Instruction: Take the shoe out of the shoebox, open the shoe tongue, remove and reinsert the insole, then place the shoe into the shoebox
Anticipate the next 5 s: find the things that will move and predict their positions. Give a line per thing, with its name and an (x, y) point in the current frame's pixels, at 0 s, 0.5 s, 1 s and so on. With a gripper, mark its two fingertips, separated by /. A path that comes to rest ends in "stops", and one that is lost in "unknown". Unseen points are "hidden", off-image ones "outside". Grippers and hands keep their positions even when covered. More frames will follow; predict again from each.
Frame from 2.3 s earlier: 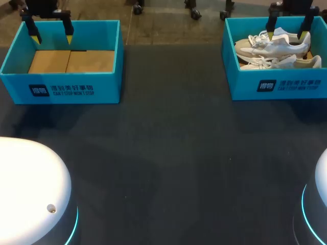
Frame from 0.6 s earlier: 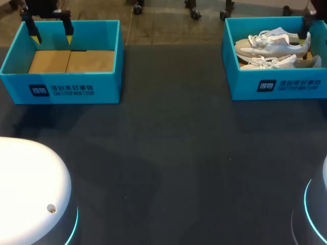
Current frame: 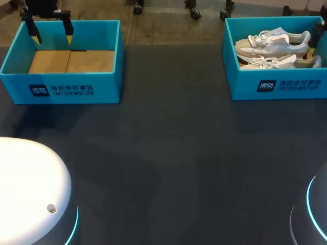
white sneaker: (280, 70) (280, 70) (280, 70) (280, 70) (280, 70) (281, 70) (284, 61) (288, 52) (292, 43) (290, 37) (279, 38)
robot's right gripper: (311, 55)/outside (310, 60)/outside (309, 65)/outside (306, 69)/outside (304, 74)/(326, 75) (307, 77)/(321, 77) (313, 74)/(318, 74) (321, 60)/(326, 60) outside outside (323, 41)/outside

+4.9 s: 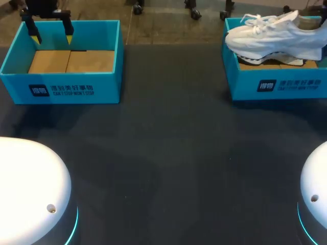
white sneaker: (279, 38) (276, 41) (255, 68) (234, 94) (207, 122) (182, 140) (166, 156) (160, 168) (159, 170) stops
robot's right gripper: (326, 40)/outside (325, 43)/outside (294, 73)/(301, 73) (277, 107)/(284, 108) (258, 128)/(265, 128) (228, 143)/(235, 144) (212, 159)/(219, 159) (207, 166)/(213, 166) (204, 171)/(210, 171) (195, 167)/(215, 167) (196, 151)/(224, 147)

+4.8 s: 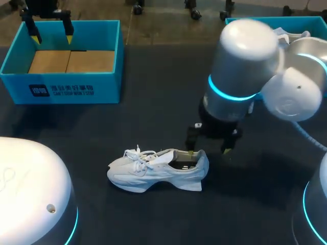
robot's right gripper: (192, 154)/(220, 153) (208, 151)/(234, 145) (224, 157)/(239, 142) (240, 171)/(242, 148) (250, 182)/(243, 155) (247, 181)/(244, 155) (241, 182)/(241, 158) (225, 181)/(225, 159) (210, 182)/(210, 160) (197, 185)/(197, 162) (189, 185)/(191, 161)

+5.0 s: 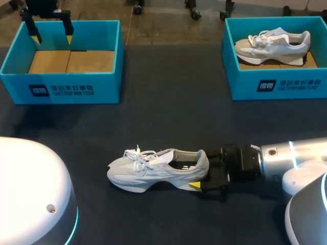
robot's left gripper: (42, 43)/(68, 42) (42, 43)/(68, 42) (42, 43)/(68, 42) (42, 43)/(68, 42) (56, 48)/(83, 47) (62, 60)/(90, 58) (94, 95)/(124, 94) (118, 121)/(150, 122) (127, 131)/(159, 134) (146, 144)/(176, 148) (154, 153)/(182, 159)
robot's right gripper: (189, 185)/(191, 161) (185, 186)/(186, 162) (184, 184)/(186, 163) stops

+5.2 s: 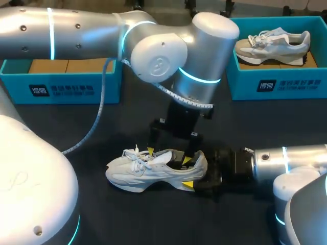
robot's left gripper: (153, 155)/(181, 161) (155, 158)/(176, 163) (151, 156)/(167, 159) (151, 157)/(164, 160) (151, 158)/(159, 160) (156, 156)/(157, 157) (129, 159)/(130, 159) (121, 169)/(122, 169) (108, 166)/(129, 159) (115, 145)/(137, 143) (139, 139)/(143, 140)

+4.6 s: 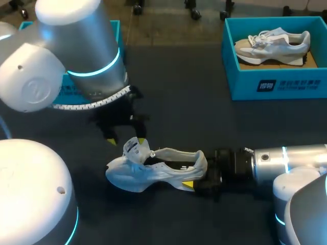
robot's left gripper: (118, 142)/(140, 141) (141, 139)/(142, 139) (147, 141)/(147, 142) (152, 145)/(152, 145) (160, 149)/(160, 149) (172, 156)/(172, 156) (177, 159)/(177, 159) (175, 167)/(175, 167) (169, 173)/(169, 173) (164, 173)/(163, 179) (165, 171)/(163, 179)

